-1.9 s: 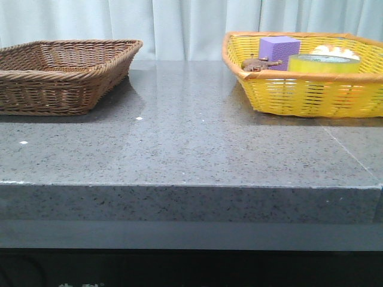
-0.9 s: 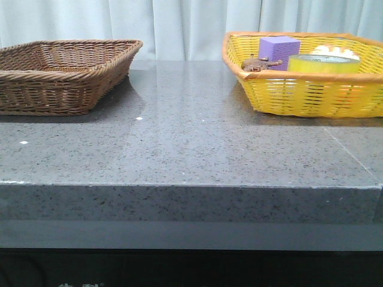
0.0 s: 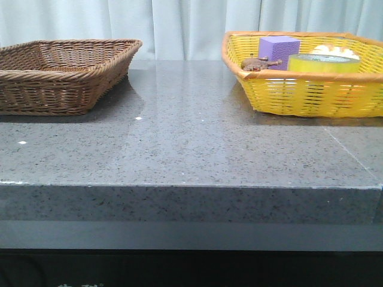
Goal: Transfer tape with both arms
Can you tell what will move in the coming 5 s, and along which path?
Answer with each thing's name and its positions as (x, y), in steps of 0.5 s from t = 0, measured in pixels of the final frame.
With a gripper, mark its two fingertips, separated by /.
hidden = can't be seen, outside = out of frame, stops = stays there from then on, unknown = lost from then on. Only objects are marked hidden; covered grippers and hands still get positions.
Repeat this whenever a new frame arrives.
yellow tape roll: (324, 76) (324, 76) (324, 76) (324, 76) (324, 76) (324, 76) (324, 76) (325, 65) (333, 17) hidden (145, 105)
robot's right gripper: outside outside outside outside outside (337, 33)/(369, 41) (335, 58)/(367, 63) (344, 60)/(357, 62) (358, 17)/(371, 19) outside (177, 18)/(192, 19)

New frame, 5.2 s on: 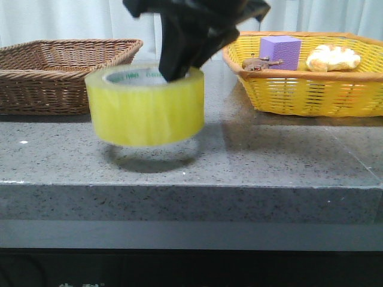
yellow tape roll: (145, 105) (148, 129) (147, 130) (147, 130) (147, 130) (147, 130) (147, 130) (147, 130) (148, 130) (152, 117) (163, 70)
robot's left gripper: outside outside outside outside outside outside outside (41, 76)/(87, 75) (96, 107)/(139, 107) (112, 107)/(125, 107) outside
robot's right gripper: (172, 72)/(187, 71) (173, 96)/(188, 93) (164, 72)/(191, 70) (184, 1)/(187, 1) outside outside stops

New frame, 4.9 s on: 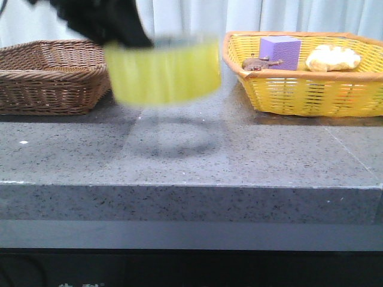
yellow tape roll: (163, 70) hidden (42, 53) (44, 75) stops
robot's left gripper: (124, 48)/(135, 48) outside (12, 43)/(21, 43) (7, 32)/(27, 32) outside outside stops

